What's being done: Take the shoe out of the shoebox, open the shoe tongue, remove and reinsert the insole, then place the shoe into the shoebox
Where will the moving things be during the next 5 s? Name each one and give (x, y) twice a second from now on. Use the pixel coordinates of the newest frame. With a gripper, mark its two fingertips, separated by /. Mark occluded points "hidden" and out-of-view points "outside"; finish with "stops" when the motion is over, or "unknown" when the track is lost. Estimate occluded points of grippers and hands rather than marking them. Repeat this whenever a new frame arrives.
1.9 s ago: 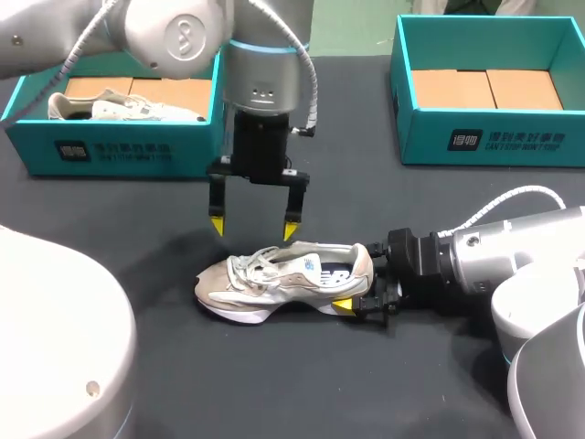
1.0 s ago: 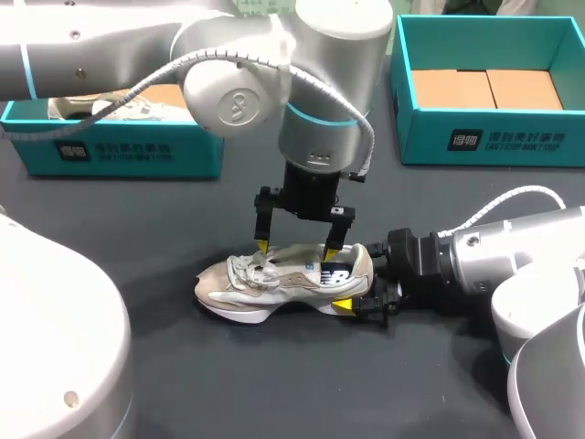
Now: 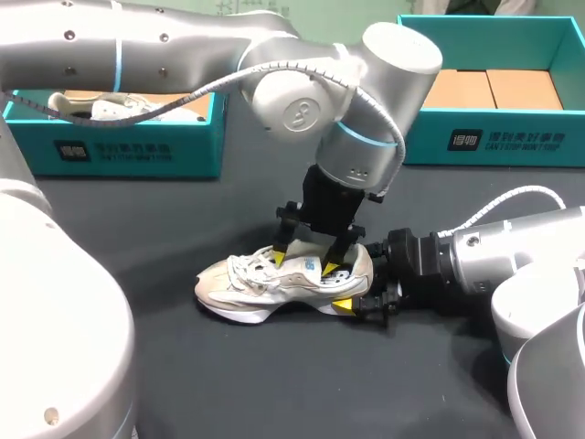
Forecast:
robot's left gripper: (283, 260)/(321, 268) (279, 264)/(307, 271) (279, 262)/(296, 266) (267, 257)/(269, 257) (225, 257)/(227, 256) (206, 274)/(208, 274) (186, 278)/(219, 275) (189, 247)/(230, 246) (216, 210)/(230, 214) (261, 198)/(261, 198) (269, 201)/(269, 201)

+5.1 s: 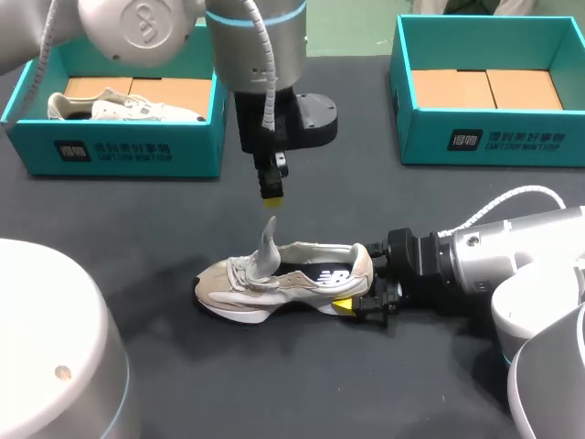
robot's left gripper: (276, 203)/(276, 203) (286, 209)/(286, 209) (316, 232)/(316, 232) (328, 258)/(328, 258) (323, 272)/(323, 272) (318, 279)/(318, 279) (315, 295)/(315, 295) (312, 284)/(308, 301) (311, 280)/(308, 297) (309, 274)/(308, 280) (307, 277)/(306, 278)

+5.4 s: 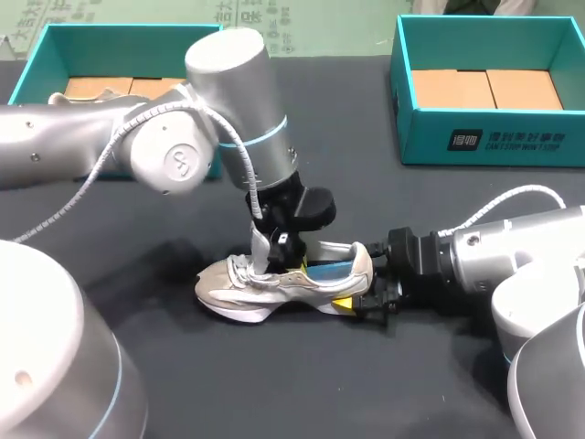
blue and black insole: (286, 278) (288, 273) (290, 267) (300, 265) (303, 265) (304, 265) (305, 265) (306, 265) hidden hidden hidden
robot's left gripper: (303, 271)/(302, 272) (297, 262)/(297, 264) (307, 244)/(307, 246) (335, 235)/(334, 249) (329, 241)/(331, 264) (323, 240)/(329, 277) (325, 242)/(336, 284) (332, 241)/(342, 275) (336, 241)/(343, 265) (341, 244)/(347, 264) (347, 248)/(348, 251)

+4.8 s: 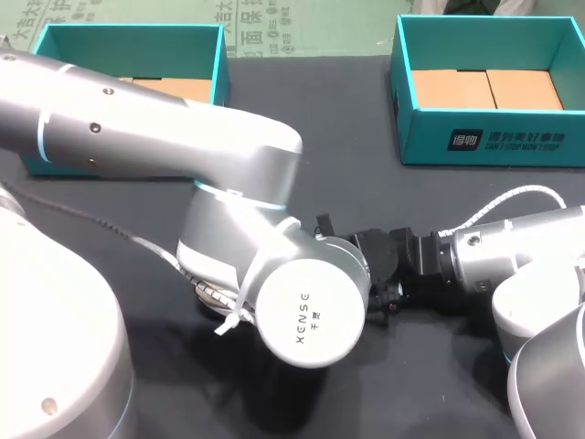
blue and black insole: hidden hidden (340, 241) (359, 227) (388, 196) (393, 175) (386, 158) (379, 140) (361, 118) (339, 102) (314, 93)
robot's left gripper: (344, 246)/(346, 253) (353, 244)/(354, 247) (372, 230)/(373, 232) (399, 202)/(400, 204) (430, 174)/(431, 177) (431, 154)/(432, 156) (443, 123)/(444, 125) (414, 107)/(416, 109) (403, 74)/(404, 75) (364, 69)/(365, 71) (335, 34)/(335, 35)

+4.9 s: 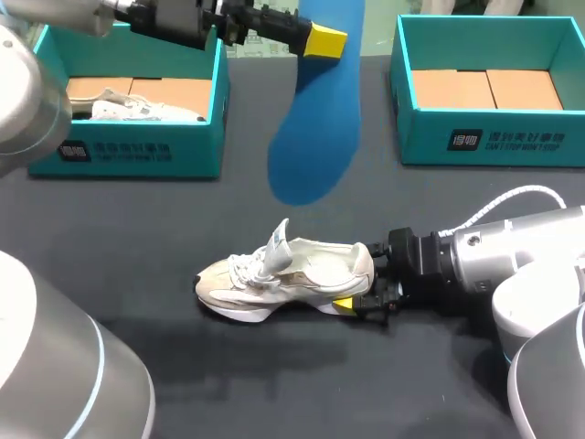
blue and black insole: (320, 91) (292, 102) (278, 115) (268, 127) (264, 133) stops
robot's left gripper: (343, 38)/(344, 40) (313, 51)/(313, 52) (299, 58)/(299, 59) (282, 81)/(282, 82) (273, 91)/(273, 93) stops
robot's right gripper: (336, 301)/(338, 263) (336, 301)/(338, 263) (336, 301)/(338, 263) (336, 301)/(338, 263) (336, 301)/(338, 262) (341, 304)/(345, 262) (359, 307)/(362, 264) (361, 296)/(368, 255) (353, 290)/(363, 252) (349, 287)/(361, 247) (350, 292)/(361, 252)

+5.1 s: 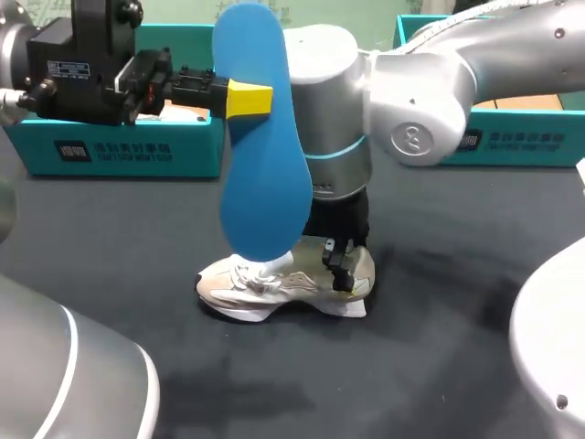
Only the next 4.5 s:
beige and white sneaker: (285, 281) (285, 281) (285, 281) (286, 280) (286, 279) (287, 278) (295, 271) (304, 262) (312, 255) (314, 251)
robot's right gripper: (350, 292)/(361, 252) (335, 278)/(346, 237) (324, 264)/(328, 222) (310, 269)/(313, 228) (315, 259)/(316, 247) (318, 254)/(318, 251) (322, 248)/(324, 245) (335, 244)/(337, 241) (333, 252)/(336, 250) (335, 250)/(339, 250)

